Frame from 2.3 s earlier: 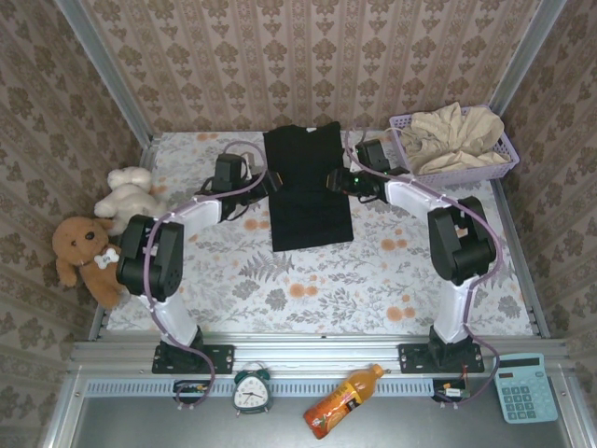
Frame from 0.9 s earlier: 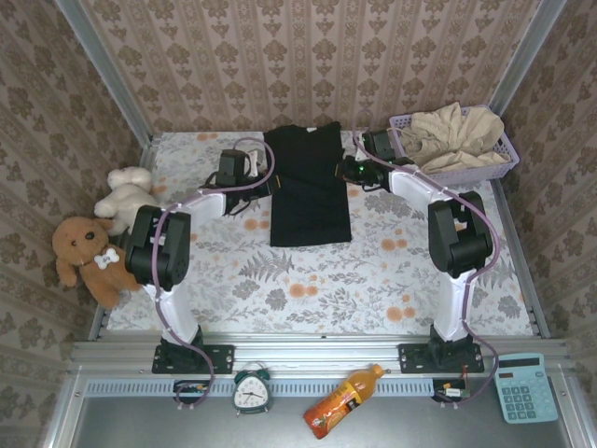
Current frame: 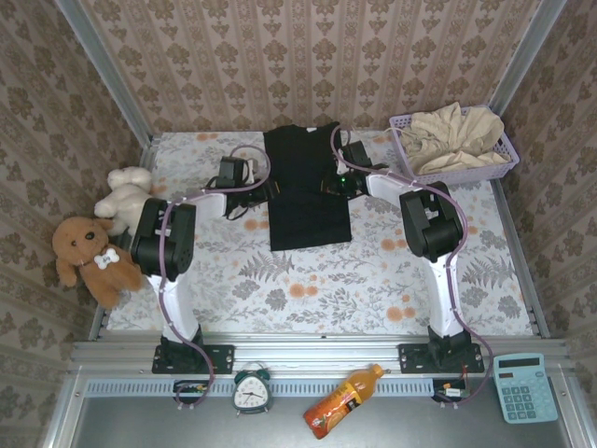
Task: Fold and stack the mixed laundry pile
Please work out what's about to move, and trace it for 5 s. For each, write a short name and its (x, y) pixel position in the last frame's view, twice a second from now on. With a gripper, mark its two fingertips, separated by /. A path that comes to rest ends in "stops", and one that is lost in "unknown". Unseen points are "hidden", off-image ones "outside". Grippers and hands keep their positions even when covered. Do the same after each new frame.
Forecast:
black T-shirt: (307, 188) (307, 188) (307, 187) (306, 187) (306, 186) (307, 185) (305, 184) (302, 183) (300, 184) (306, 209) (312, 233)
robot's left gripper: (267, 194)/(276, 190) (275, 189)/(275, 189) (279, 189)/(281, 188) (276, 194)/(278, 193) (274, 191)/(277, 190) (262, 187)/(272, 183) (289, 185)/(289, 184) (274, 191)/(274, 191) (289, 222)/(290, 222) (285, 238)/(285, 238) (278, 283)/(287, 281)
robot's right gripper: (324, 188)/(325, 189) (334, 184)/(335, 184) (332, 183)/(342, 186) (321, 190)/(322, 190) (332, 178)/(332, 178) (339, 170)/(354, 177) (330, 186)/(331, 186) (343, 183)/(344, 184) (312, 209)/(315, 209) (326, 232)/(329, 233) (344, 280)/(354, 282)

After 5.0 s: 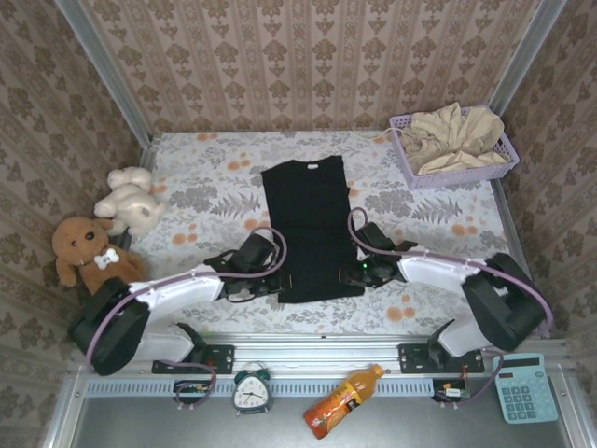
robot's left gripper: (283, 285)/(288, 284) (261, 235)/(278, 232) (274, 227)/(286, 225) (280, 225)/(289, 224) (283, 231)/(284, 230) (279, 229)/(280, 228) (287, 233)/(297, 231) (293, 258)/(301, 257) (293, 258)/(301, 257) (294, 259)/(302, 257) (289, 250)/(301, 249)
robot's right gripper: (343, 277)/(350, 279) (354, 229)/(372, 233) (345, 232)/(356, 234) (345, 231)/(357, 234) (344, 232)/(348, 233) (355, 229)/(364, 231) (342, 230)/(351, 230) (342, 229)/(356, 230) (348, 236)/(351, 236) (348, 218)/(349, 218) (356, 218)/(362, 219)

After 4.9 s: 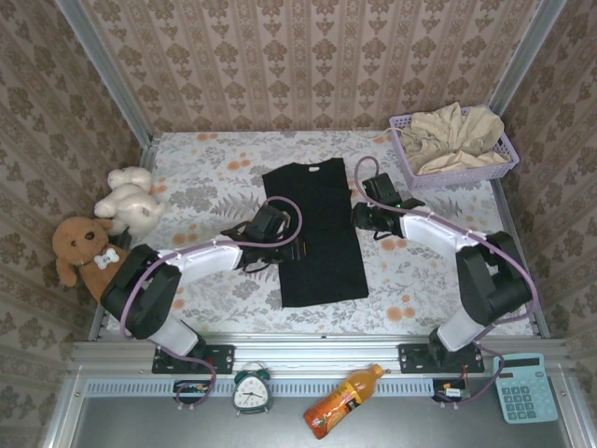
black T-shirt: (314, 234) (313, 233) (313, 233) (313, 233) (313, 232) (310, 236) (310, 214) (307, 194) (305, 189) (304, 189) (309, 209)
robot's left gripper: (288, 254)/(301, 252) (285, 248)/(296, 246) (275, 270)/(290, 268) (275, 309)/(287, 305) (283, 299)/(287, 297) (279, 299)/(279, 299) (276, 240)/(276, 240) (254, 156)/(271, 145) (253, 172)/(273, 162) (286, 193)/(287, 193) (316, 228)/(317, 228)
robot's right gripper: (357, 218)/(367, 219) (343, 229)/(348, 231) (346, 275)/(362, 276) (352, 295)/(366, 297) (351, 290)/(355, 291) (350, 294)/(350, 294) (342, 233)/(343, 233) (321, 128)/(339, 136) (333, 174)/(358, 181) (335, 214)/(335, 214) (337, 196)/(342, 199)

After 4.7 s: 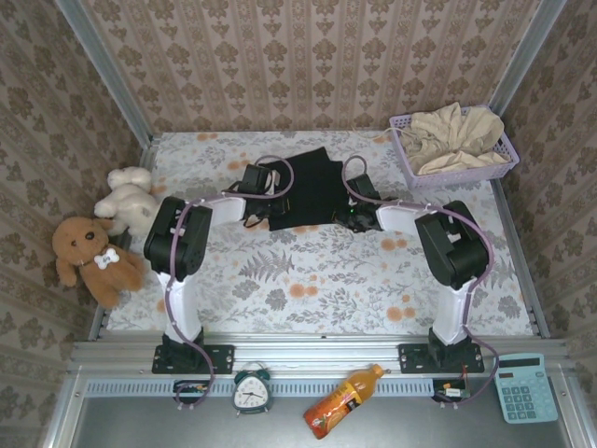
black T-shirt: (304, 189) (312, 222) (315, 226) (315, 226) (320, 223) (327, 220) (329, 219) (332, 217) (334, 216) (335, 217) (331, 221)
robot's left gripper: (286, 208)/(286, 207) (345, 240)/(350, 237) (285, 199)/(299, 194) (263, 224)/(279, 218) (279, 212)/(280, 212) (286, 203)/(301, 198) (278, 203)/(298, 197) (297, 201)/(298, 200) (316, 183)/(325, 181) (280, 193)/(303, 185) (284, 205)/(300, 201)
robot's right gripper: (337, 217)/(339, 218) (340, 188)/(347, 192) (354, 203)/(367, 206) (340, 206)/(354, 207) (346, 207)/(346, 207) (364, 206)/(374, 211) (357, 191)/(370, 195) (357, 198)/(358, 198) (384, 191)/(385, 191) (385, 201)/(396, 208) (359, 205)/(359, 205)

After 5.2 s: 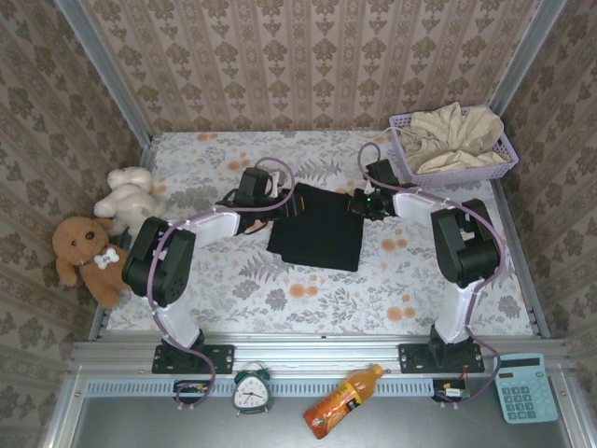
black T-shirt: (318, 228) (348, 219) (348, 219) (351, 219) (352, 219) (352, 220) (353, 220) (354, 220) (351, 229) stops
robot's left gripper: (290, 207)/(301, 205) (291, 208)/(303, 206) (322, 223)/(323, 223) (312, 228)/(313, 228) (307, 227)/(308, 227) (316, 215)/(316, 215) (312, 218)/(312, 218) (368, 233)/(368, 233) (361, 268)/(361, 268) (324, 215)/(337, 213) (309, 226)/(318, 225)
robot's right gripper: (353, 208)/(355, 209) (374, 203)/(387, 210) (385, 195)/(398, 200) (394, 199)/(395, 200) (400, 211)/(416, 217) (387, 212)/(388, 213) (401, 218)/(404, 219) (384, 200)/(388, 201) (381, 197)/(383, 199) (366, 199)/(378, 202) (369, 244)/(381, 248)

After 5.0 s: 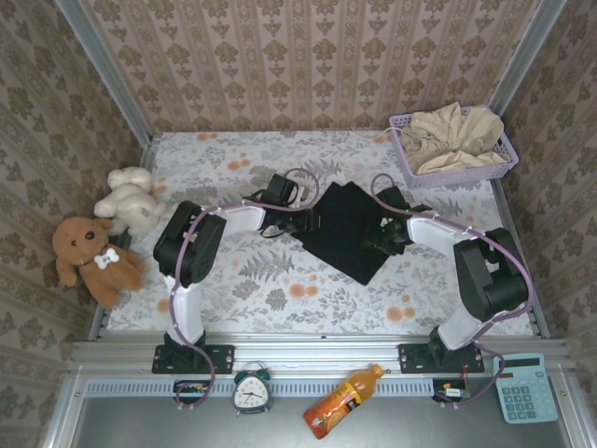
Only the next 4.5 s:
black T-shirt: (351, 231) (392, 244) (392, 244) (434, 247) (451, 246) stops
beige drawstring garment: (452, 139) (452, 139) (452, 139) (452, 139) (452, 139) (452, 139) (451, 139) (405, 129) (316, 216) (298, 259)
robot's left gripper: (308, 225)/(318, 224) (348, 264)/(357, 263) (293, 212)/(306, 209) (281, 226)/(294, 222) (271, 226)/(295, 216) (259, 218)/(282, 207) (254, 217)/(270, 208) (258, 218)/(272, 208) (238, 216)/(254, 204) (226, 230)/(246, 219)
robot's right gripper: (369, 244)/(381, 248) (403, 229)/(419, 234) (378, 241)/(400, 245) (425, 243)/(448, 251) (451, 203)/(476, 214) (441, 140)/(463, 152) (438, 144)/(439, 144) (395, 46)/(395, 47) (352, 87)/(354, 87) (346, 185)/(362, 189)

